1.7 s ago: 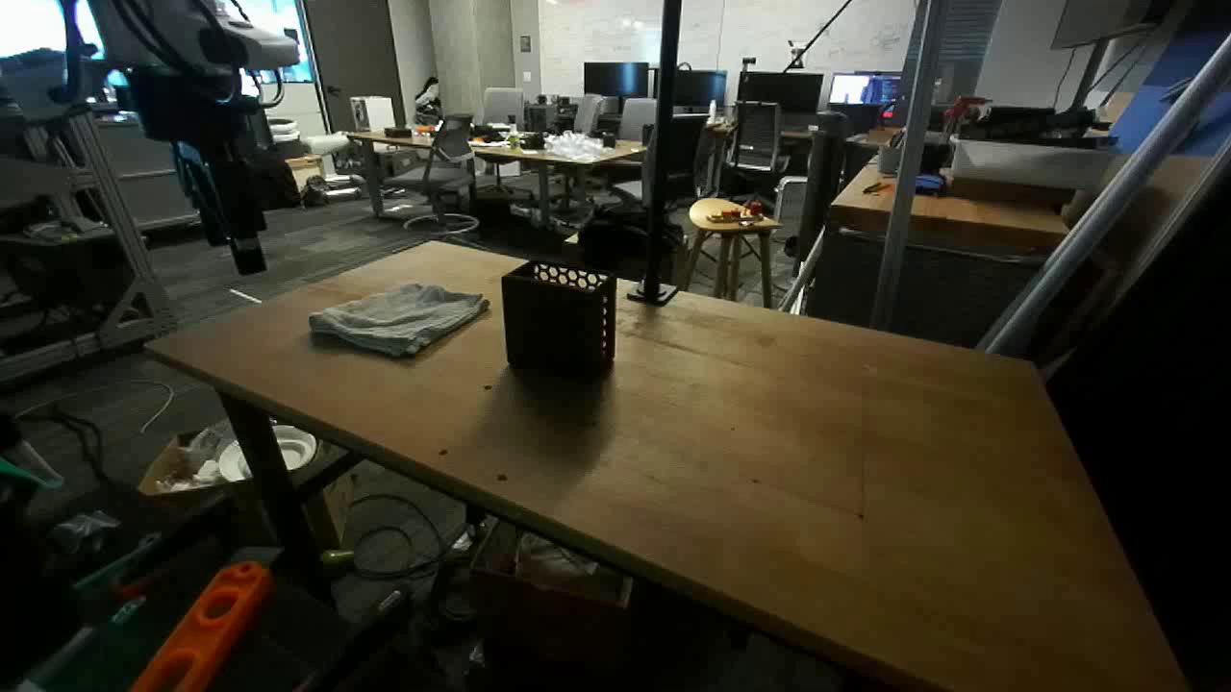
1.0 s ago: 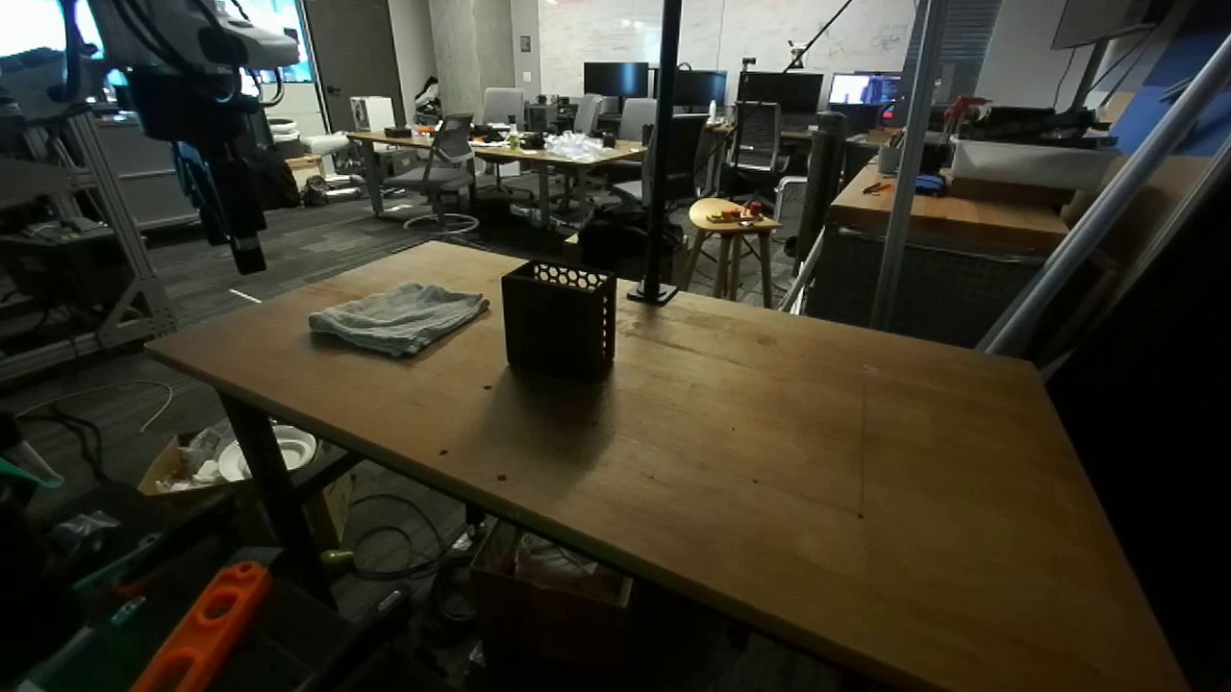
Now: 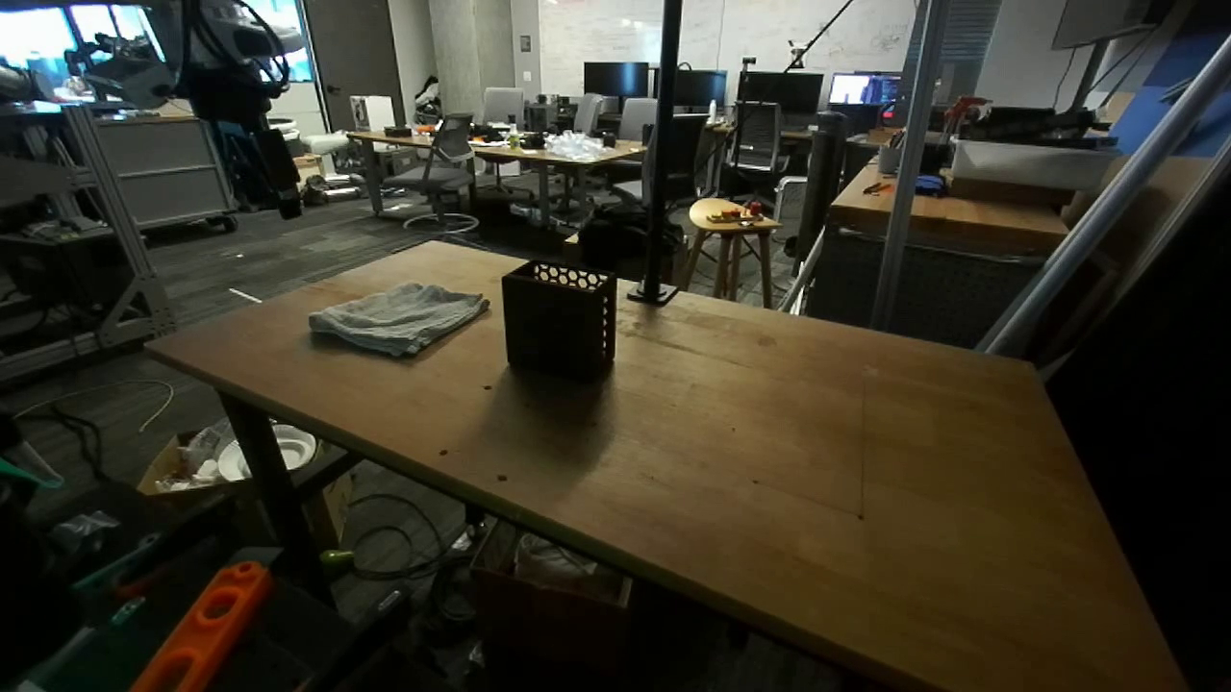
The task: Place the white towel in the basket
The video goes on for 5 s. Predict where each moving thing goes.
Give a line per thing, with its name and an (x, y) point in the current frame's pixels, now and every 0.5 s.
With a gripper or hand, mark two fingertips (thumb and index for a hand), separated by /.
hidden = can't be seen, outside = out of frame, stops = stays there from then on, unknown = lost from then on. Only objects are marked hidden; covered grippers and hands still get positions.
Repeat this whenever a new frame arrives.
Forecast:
white towel: (398, 317) (398, 317) (398, 317) (398, 317) (393, 319) (363, 322) (352, 322) (354, 320) (373, 305) (437, 253) (496, 230)
gripper: (289, 219)/(257, 204) (371, 196)/(334, 194) (411, 229)/(369, 229) (434, 279)/(388, 276) (431, 323)/(383, 318) (391, 334)/(358, 330) (353, 331)/(349, 330) (346, 333)/(346, 333) (374, 304)/(374, 304) (441, 249)/(441, 249) (503, 222)/(503, 222)

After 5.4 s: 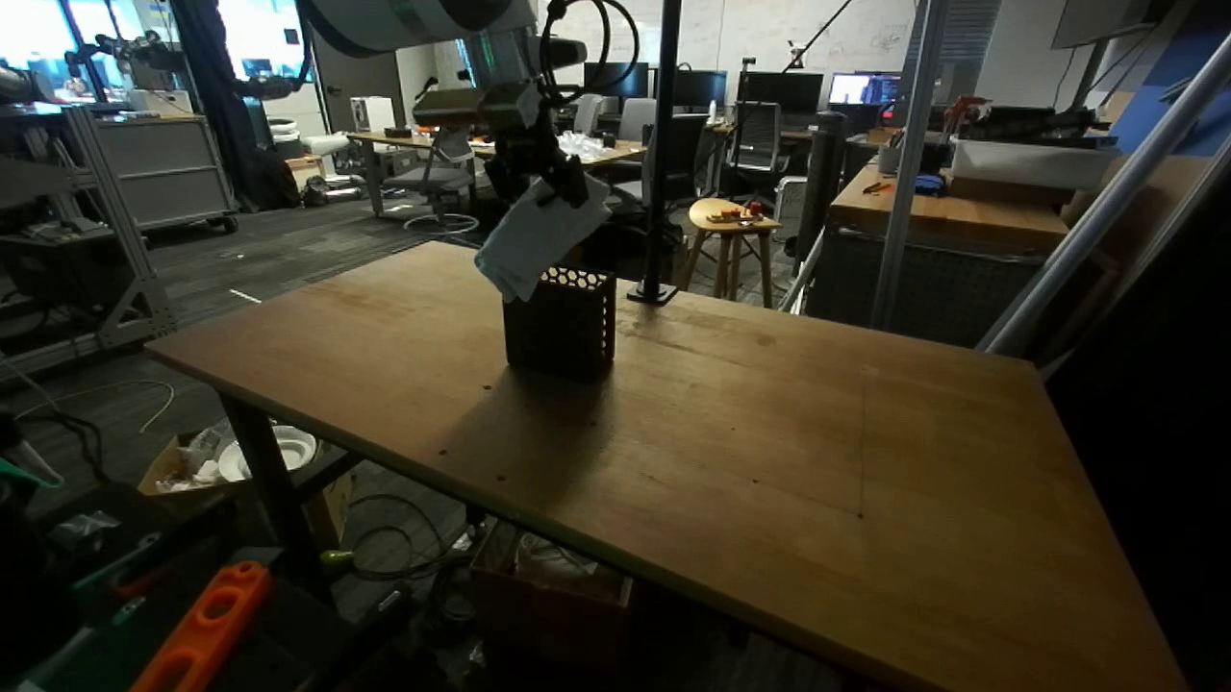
white towel: (541, 233) (555, 245) (542, 281) (534, 286) (528, 288) (522, 290) (511, 287) (508, 286) (511, 283) stops
black perforated basket: (560, 319) (560, 319) (560, 319) (556, 318) (549, 317) (541, 315) (533, 314) stops
human hand: outside (6, 250)/(38, 269) (8, 300)/(45, 318) (3, 313)/(27, 329) outside outside outside outside outside outside outside
gripper: (548, 231)/(548, 231) (566, 244)/(566, 244) (552, 290)/(552, 290) (538, 295)/(538, 295) (537, 297)/(532, 296) (547, 296)/(521, 292) (558, 288)/(503, 279) (557, 283)/(502, 274) (557, 270)/(508, 264) (544, 261)/(526, 260) (553, 252)/(511, 250)

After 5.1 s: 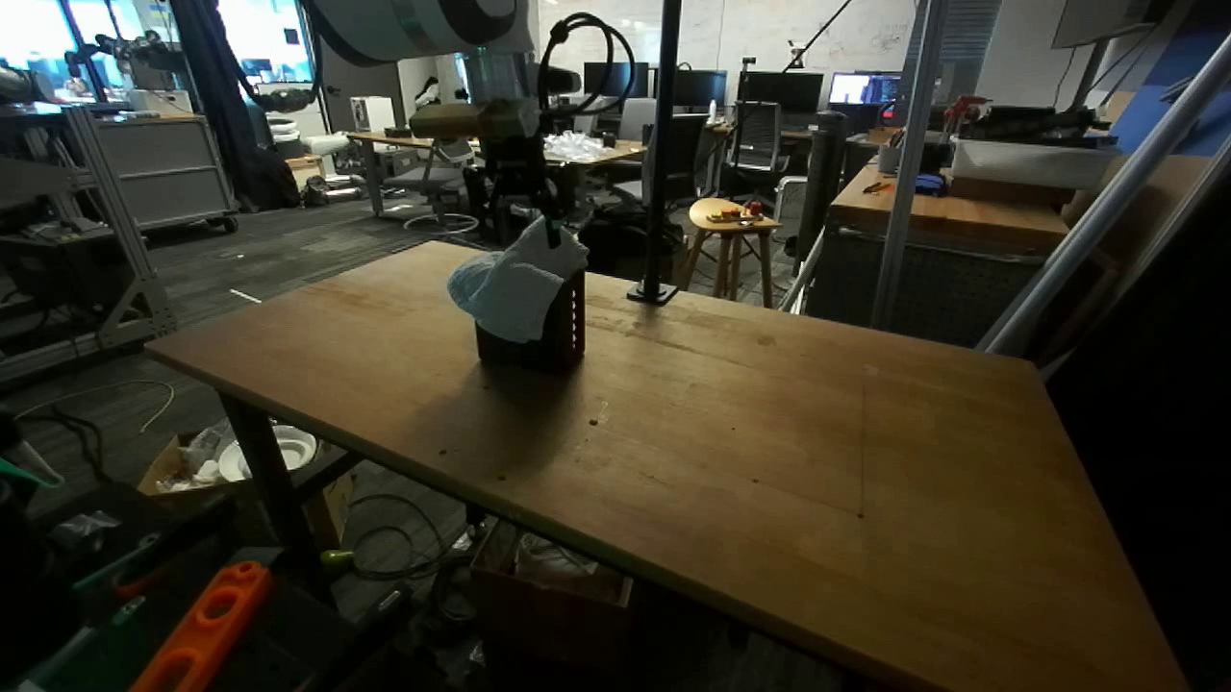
white towel: (517, 279) (517, 278) (517, 277) (517, 277) (516, 281) (512, 289) (503, 290) (486, 289) (477, 290) (483, 287) (490, 284)
black perforated basket: (531, 313) (531, 313) (531, 313) (531, 313) (531, 313) (530, 313) (518, 315) (495, 320) (484, 320) (489, 318) (498, 315)
gripper: (555, 250)/(508, 249) (551, 241)/(521, 242) (554, 205)/(554, 205) (540, 223)/(539, 223) (528, 254)/(528, 254) (527, 279)/(526, 279) (513, 301)/(512, 301) (483, 326)/(483, 326) (469, 330)/(468, 329) (487, 307)/(487, 307) (503, 277)/(502, 277)

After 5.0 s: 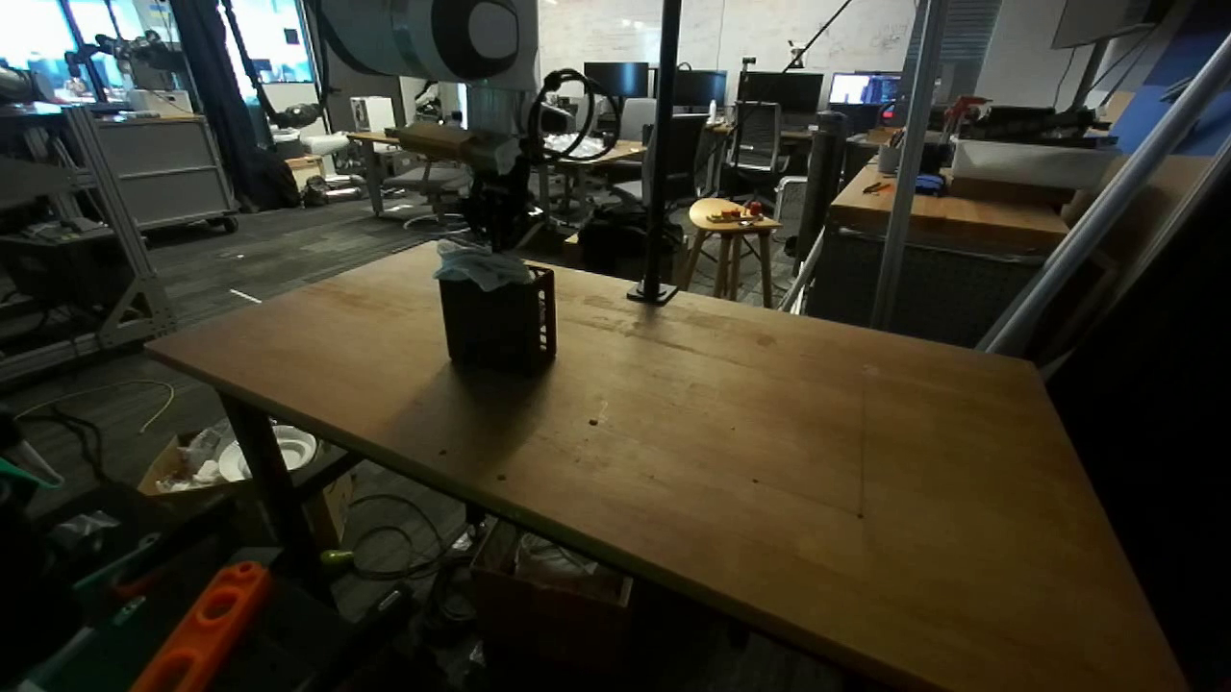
gripper: (503, 277)/(502, 277) (505, 256)/(504, 256) (480, 232)/(480, 231) (442, 245)/(442, 245) (429, 269)/(429, 269) (425, 294)/(425, 294) (441, 301)/(440, 301) (458, 304)/(458, 304) (471, 291)/(471, 291) (479, 279)/(479, 279) (491, 264)/(491, 264)

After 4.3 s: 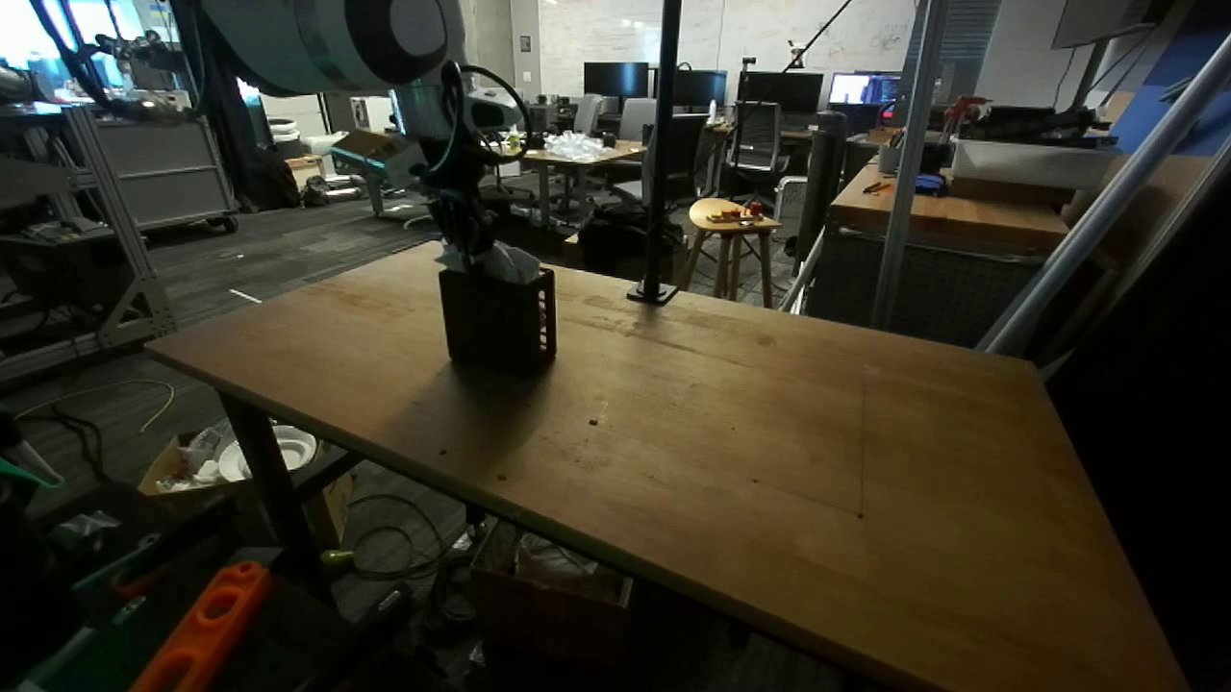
white towel: (494, 279) (495, 278) (496, 277) (493, 284) (491, 301) (475, 313) stops
black perforated basket: (498, 315) (498, 315) (498, 315) (498, 315) (495, 315) (476, 317) (468, 317) stops
gripper: (477, 282)/(477, 281) (486, 269)/(486, 269) (499, 263)/(498, 263) (504, 277)/(503, 277) (501, 299)/(500, 299) (476, 330)/(475, 330) (458, 334)/(458, 334) (459, 327)/(458, 327) (480, 279)/(479, 279) (478, 262)/(477, 262) (464, 279)/(464, 279)

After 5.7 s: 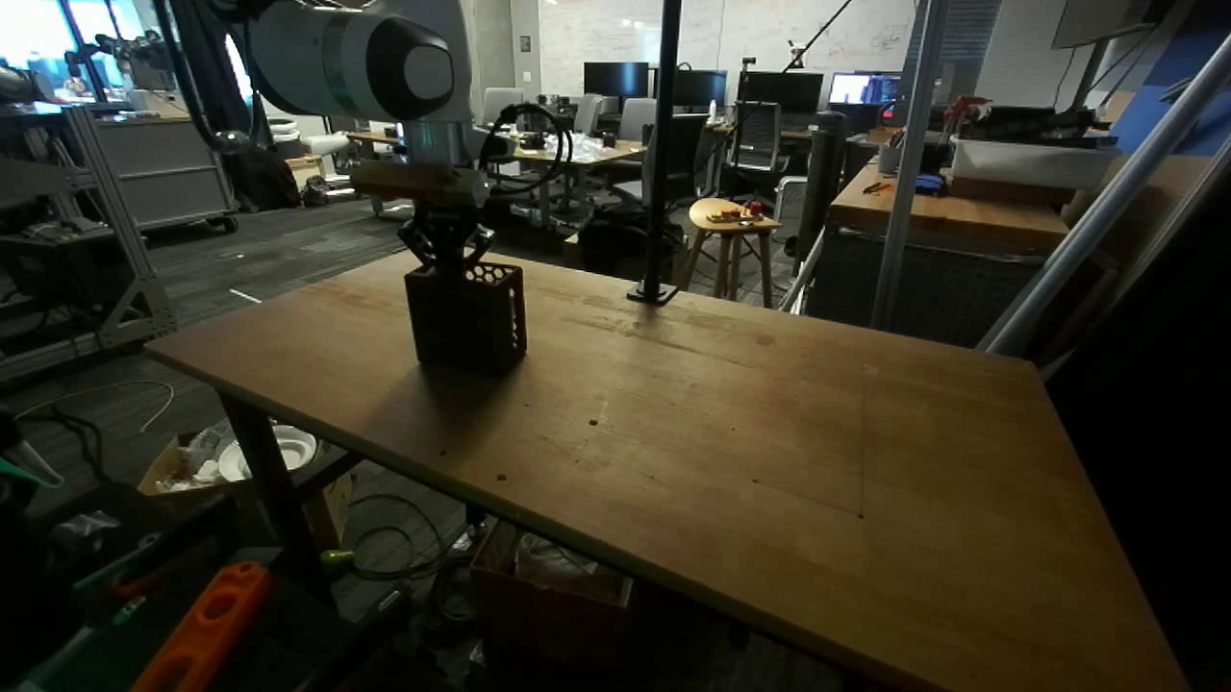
gripper: (455, 298)/(454, 298) (456, 294)/(455, 294) (458, 288)/(458, 288) (461, 269)/(460, 269) (449, 254)/(448, 254) (443, 257)/(442, 257) (441, 265)/(441, 265) (444, 279)/(443, 279) (456, 300)/(455, 300) (465, 320)/(465, 320) (465, 321)/(464, 321)

